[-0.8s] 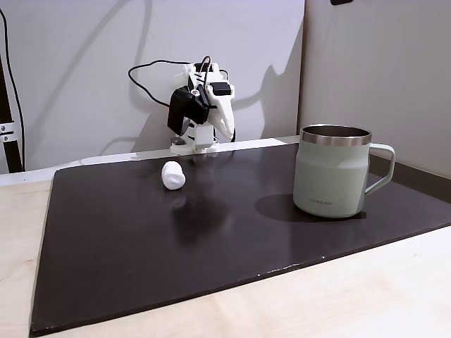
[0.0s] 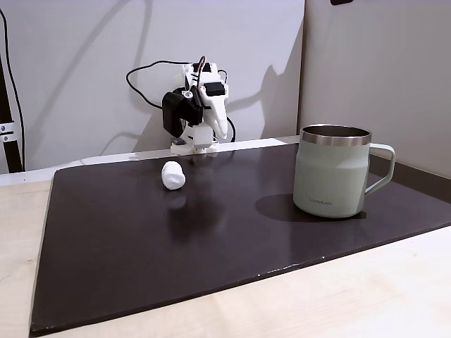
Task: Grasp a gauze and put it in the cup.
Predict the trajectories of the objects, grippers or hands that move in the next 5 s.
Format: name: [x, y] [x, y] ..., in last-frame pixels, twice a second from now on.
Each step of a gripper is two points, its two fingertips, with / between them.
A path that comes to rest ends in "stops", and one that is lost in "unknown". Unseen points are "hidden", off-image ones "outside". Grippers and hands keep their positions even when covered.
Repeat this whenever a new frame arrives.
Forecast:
white gauze roll: [173, 175] [173, 175] [173, 175] [173, 175] [173, 175] [173, 175] [169, 175] [173, 140] [213, 88] [266, 72] [323, 90]
white robot gripper: [222, 139]/[225, 136] [192, 96]/[195, 93] [151, 82]/[154, 80] [150, 104]/[172, 105] [150, 130]/[188, 132] [155, 163]/[190, 162] [157, 179]/[182, 177] [166, 148]/[183, 146] [208, 100]/[225, 96] [268, 92]/[284, 86] [332, 106]/[347, 99]

